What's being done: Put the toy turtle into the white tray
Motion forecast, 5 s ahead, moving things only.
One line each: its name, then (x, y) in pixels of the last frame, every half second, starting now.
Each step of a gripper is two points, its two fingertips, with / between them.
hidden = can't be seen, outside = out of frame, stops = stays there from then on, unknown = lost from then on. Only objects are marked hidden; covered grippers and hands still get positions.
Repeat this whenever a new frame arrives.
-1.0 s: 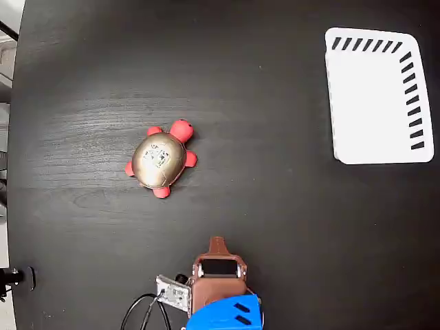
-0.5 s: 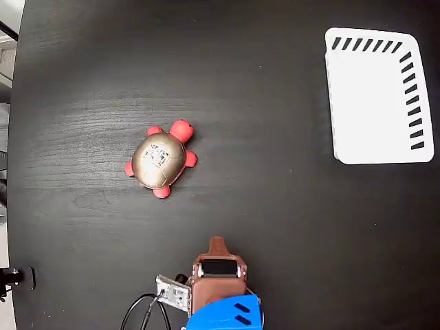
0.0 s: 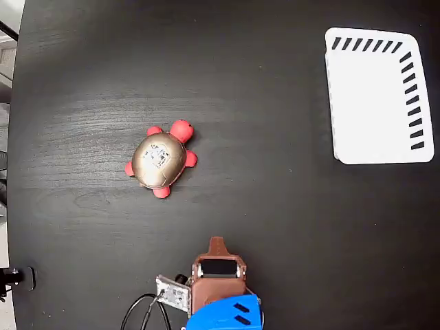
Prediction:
red toy turtle with gold shell: (161, 158) (161, 158) (161, 158) (161, 158) (161, 158) (161, 158) (160, 158) (160, 157) (162, 157) (178, 150) (233, 134)
brown robot gripper: (217, 238)/(217, 241) (213, 228)/(213, 232) (197, 207)/(198, 212) (168, 185)/(176, 194) (141, 146)/(176, 184) (135, 137)/(179, 179) (134, 136)/(176, 178) (136, 139)/(172, 179) (145, 139)/(172, 178) (159, 130)/(187, 175) (221, 112)/(237, 159)

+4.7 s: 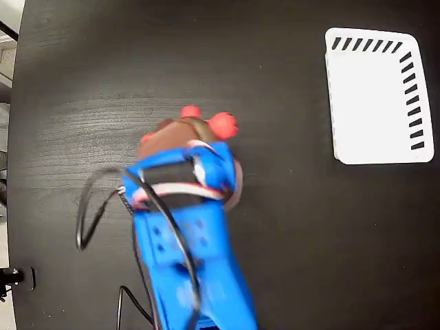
red toy turtle with gold shell: (187, 146) (274, 123) (361, 100) (392, 110) (385, 102) (373, 78) (367, 85) stops
brown robot gripper: (166, 124)/(197, 173) (269, 102)/(273, 147) (371, 79)/(349, 120) (405, 90)/(377, 128) (404, 90)/(372, 130) (407, 78)/(366, 125) (397, 81)/(361, 120) (322, 97)/(305, 119) (238, 164)/(236, 172) (210, 225)/(210, 229) (215, 237)/(215, 240)

